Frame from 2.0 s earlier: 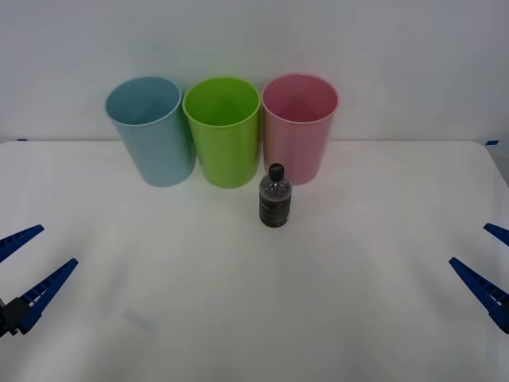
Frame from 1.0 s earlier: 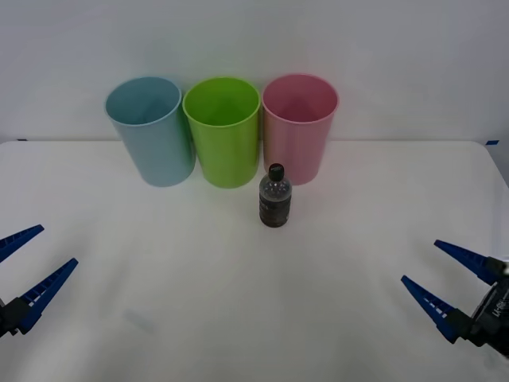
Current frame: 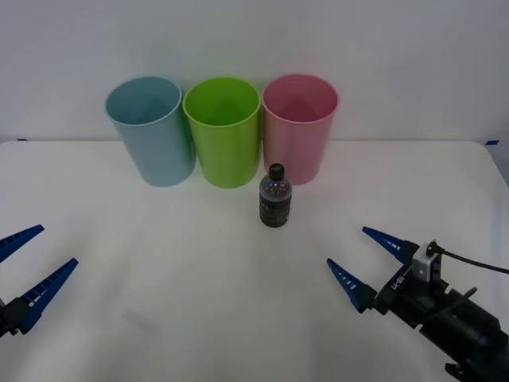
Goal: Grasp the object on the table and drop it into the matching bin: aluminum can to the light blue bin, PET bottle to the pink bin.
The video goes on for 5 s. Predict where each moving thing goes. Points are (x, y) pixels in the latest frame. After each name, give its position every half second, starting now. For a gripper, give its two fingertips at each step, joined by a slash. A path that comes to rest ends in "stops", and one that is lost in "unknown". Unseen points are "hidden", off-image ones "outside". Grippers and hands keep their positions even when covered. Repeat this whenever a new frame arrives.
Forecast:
PET bottle with black cap and dark label: (275, 197) (275, 197) (275, 197) (275, 197) (275, 197) (275, 197) (274, 197) (273, 196) (277, 192) (290, 183) (304, 165)
robot's right gripper: (329, 257)/(362, 229) (302, 242)/(338, 219) (278, 225)/(316, 205) (261, 218)/(299, 197) (253, 208)/(292, 189) (248, 202)/(286, 185) (247, 202)/(285, 185) (258, 197)/(274, 190) (262, 193)/(270, 189) (274, 184)/(282, 180) (288, 165)/(296, 160)

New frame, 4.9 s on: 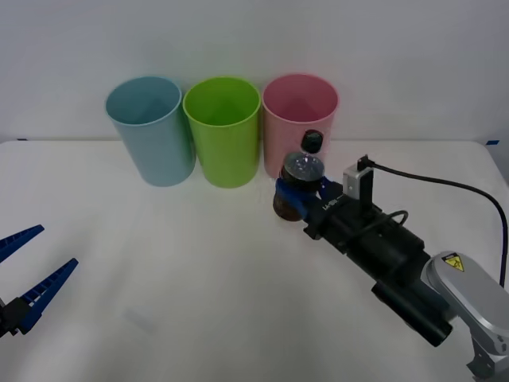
PET bottle with black cap and dark label: (299, 177) (316, 131) (332, 79) (328, 51) (315, 38) (311, 39) (306, 61) (296, 125) (292, 134) (292, 136) (291, 138)
robot's right gripper: (283, 174)/(291, 170) (296, 129)/(304, 124) (311, 78)/(320, 74) (312, 47)/(320, 45) (300, 36)/(309, 34) (294, 36)/(303, 35) (291, 36)/(309, 34) (279, 39)/(321, 32) (292, 52)/(335, 42) (308, 81)/(350, 66) (327, 131)/(365, 108)

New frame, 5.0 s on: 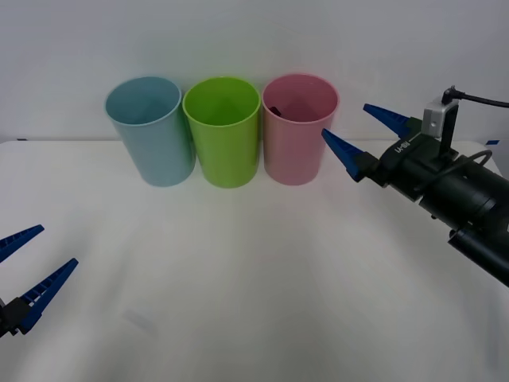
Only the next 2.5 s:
robot's right gripper: (327, 131)/(365, 108) (343, 180)/(380, 151) (370, 231)/(401, 198) (394, 272)/(422, 235) (418, 308)/(447, 270) (429, 327)/(459, 290)

